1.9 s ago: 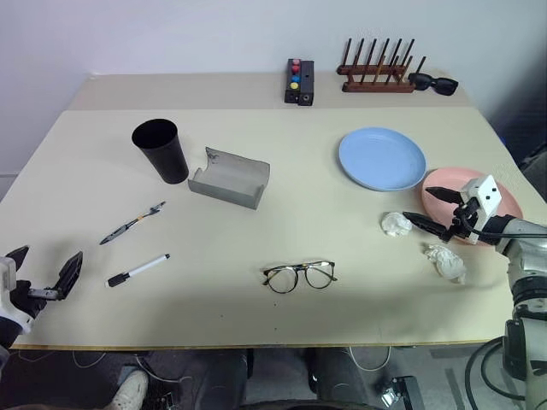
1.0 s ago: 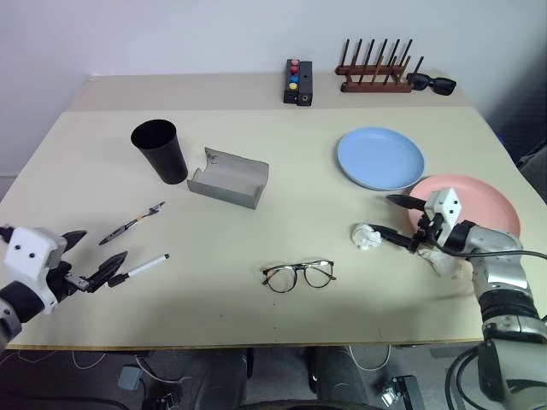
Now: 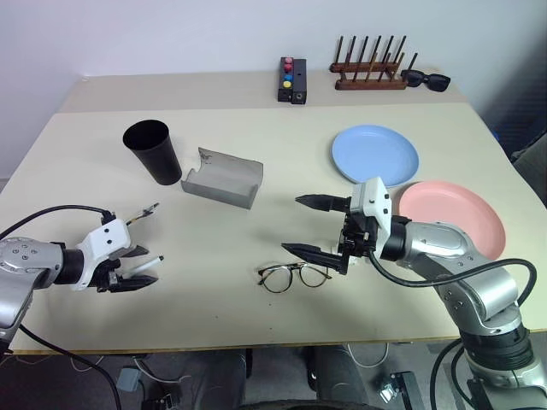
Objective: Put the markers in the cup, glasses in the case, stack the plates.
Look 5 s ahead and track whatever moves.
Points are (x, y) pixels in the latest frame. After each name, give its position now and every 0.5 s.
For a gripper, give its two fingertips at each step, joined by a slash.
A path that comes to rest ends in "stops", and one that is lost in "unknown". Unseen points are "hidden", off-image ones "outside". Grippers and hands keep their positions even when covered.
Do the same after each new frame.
white marker with black cap: (132, 272) (117, 190) (102, 108) (114, 93) (133, 114) hidden hidden hidden hidden hidden hidden
gray and black pen: (127, 225) (127, 225) (127, 225) (127, 225) (127, 225) (125, 225) (122, 226) (119, 228) (117, 229) (140, 198) (108, 60)
pink plate: (452, 222) (451, 222) (451, 223) (450, 223) (450, 223) (449, 222) (447, 221) (444, 219) stops
left gripper: (150, 251)/(158, 279) (124, 170)/(134, 186) (99, 89)/(110, 94) (106, 75)/(117, 74) (124, 91)/(137, 91) (122, 91)/(152, 92) (102, 142)/(138, 161) (112, 201)/(139, 221) (124, 219)/(133, 226) (145, 190)/(150, 194) (102, 51)/(111, 53)
right gripper: (295, 199)/(281, 244) (280, 182)/(262, 225) (265, 166)/(243, 207) (252, 157)/(228, 196) (250, 157)/(225, 196) (250, 158)/(226, 197) (261, 163)/(240, 203) (256, 169)/(236, 211) (254, 172)/(234, 213) (254, 173)/(234, 215) (252, 132)/(223, 173)

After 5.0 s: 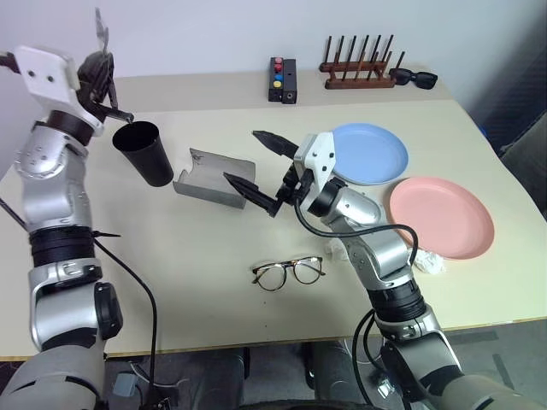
gray and black pen: (108, 60) (125, 103) (143, 140) hidden (154, 149) stops
gray glasses case: (215, 179) (215, 179) (215, 179) (215, 179) (216, 179) (215, 179) (216, 179) (212, 178) (221, 193) (230, 208) (236, 217)
left gripper: (102, 51)/(111, 53) (111, 85)/(128, 87) (105, 96)/(141, 99) (129, 75)/(171, 95) (174, 127)/(198, 157) (194, 184)/(203, 213) (209, 190)/(214, 206) (211, 196)/(220, 203) (220, 210)/(228, 220) (230, 225)/(236, 237) (242, 227)/(245, 251)
right gripper: (252, 132)/(223, 173) (247, 130)/(216, 170) (243, 134)/(214, 174) (257, 133)/(228, 173) (267, 152)/(243, 195) (268, 167)/(248, 210) (268, 167)/(247, 209) (268, 167)/(247, 209) (269, 171)/(249, 214) (270, 176)/(252, 219) (279, 186)/(263, 228)

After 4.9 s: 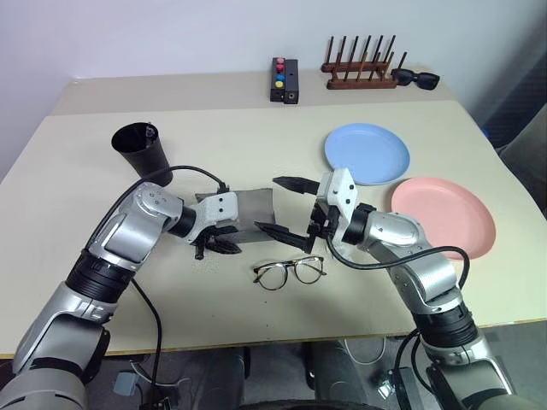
clear-lens eyeglasses: (290, 272) (290, 272) (294, 272) (294, 272) (297, 273) (296, 264) (258, 218) (236, 203) (239, 219) (240, 225) (241, 224)
left gripper: (238, 231)/(242, 251) (256, 213)/(258, 253) (289, 241)/(286, 284) (299, 260)/(298, 278) (303, 268)/(303, 276) (301, 261)/(302, 268) (262, 213)/(264, 220) (241, 196)/(243, 208) (246, 205)/(248, 229) (244, 165)/(250, 192) (234, 165)/(241, 180)
right gripper: (272, 179)/(254, 222) (310, 211)/(297, 253) (327, 227)/(317, 271) (331, 228)/(320, 274) (331, 225)/(319, 270) (336, 218)/(324, 261) (331, 214)/(320, 258) (319, 217)/(307, 261) (316, 218)/(305, 263) stops

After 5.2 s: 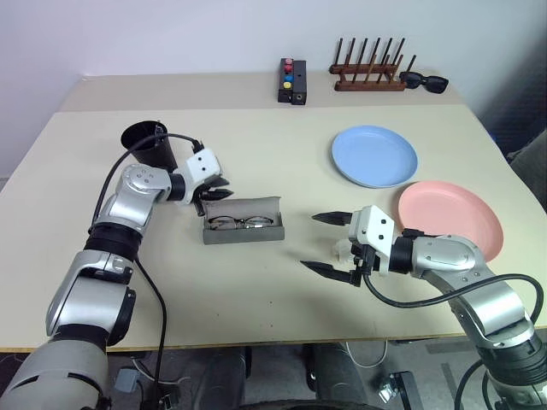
blue plate: (374, 156) (376, 157) (376, 157) (376, 157) (375, 157) (382, 148) (439, 183) (454, 213) (453, 218) stops
round crumpled white tissue: (345, 251) (347, 251) (347, 251) (347, 251) (346, 251) (346, 251) (348, 251) (347, 251) (347, 251) (348, 251) (354, 241)
left gripper: (230, 184)/(234, 193) (236, 204)/(238, 215) (241, 207)/(242, 218) (236, 194)/(239, 206) (247, 211)/(253, 224) (252, 209)/(257, 222) (262, 196)/(268, 207) (274, 192)/(279, 202) (275, 194)/(281, 204) (274, 199)/(280, 210) (270, 218)/(275, 230)
right gripper: (311, 217)/(300, 261) (311, 216)/(299, 261) (310, 215)/(298, 259) (344, 180)/(324, 216) (366, 168)/(349, 187) (371, 169)/(364, 177) (421, 209)/(416, 216) (446, 219)/(430, 241) (410, 220)/(394, 245) (348, 239)/(336, 262) (356, 241)/(349, 246)

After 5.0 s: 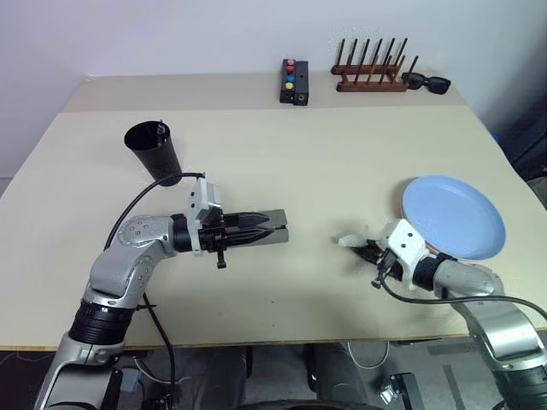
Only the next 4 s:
round crumpled white tissue: (354, 241) (444, 197) (438, 219) (438, 219) (438, 219) (438, 219) (444, 223) (439, 219) hidden
elongated crumpled white tissue: hidden (432, 266) (433, 266) (432, 266) (433, 267) (419, 269) (453, 214) (449, 233) (450, 238)
left gripper: (270, 218)/(275, 230) (279, 223)/(282, 236) (286, 225)/(289, 237) (292, 226)/(295, 239) (297, 225)/(299, 239) (297, 225)/(300, 237) (287, 217)/(291, 229) (244, 198)/(250, 209) (183, 208)/(192, 216)
right gripper: (356, 241)/(349, 246) (443, 202)/(438, 206) (474, 196)/(438, 220) (445, 246)/(419, 272) (444, 264)/(415, 291) (424, 266)/(414, 271) (462, 209)/(450, 214) (441, 179)/(416, 201) (399, 182)/(377, 206)

